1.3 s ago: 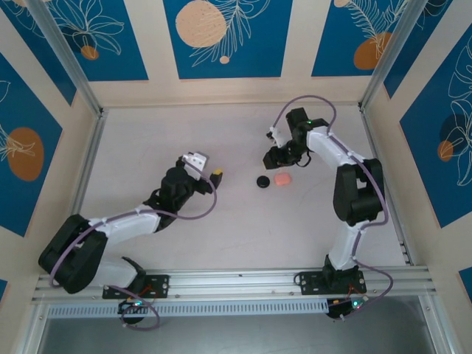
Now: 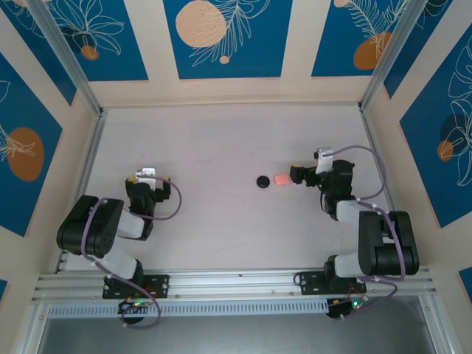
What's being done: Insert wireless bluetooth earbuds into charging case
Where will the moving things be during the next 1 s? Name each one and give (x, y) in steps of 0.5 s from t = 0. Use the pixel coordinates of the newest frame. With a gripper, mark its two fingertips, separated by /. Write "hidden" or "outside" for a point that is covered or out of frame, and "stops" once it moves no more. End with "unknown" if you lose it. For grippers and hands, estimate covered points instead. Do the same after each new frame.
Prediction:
robot's left gripper: (136, 177)/(162, 176) (135, 167)/(161, 166) (136, 167)/(162, 167)

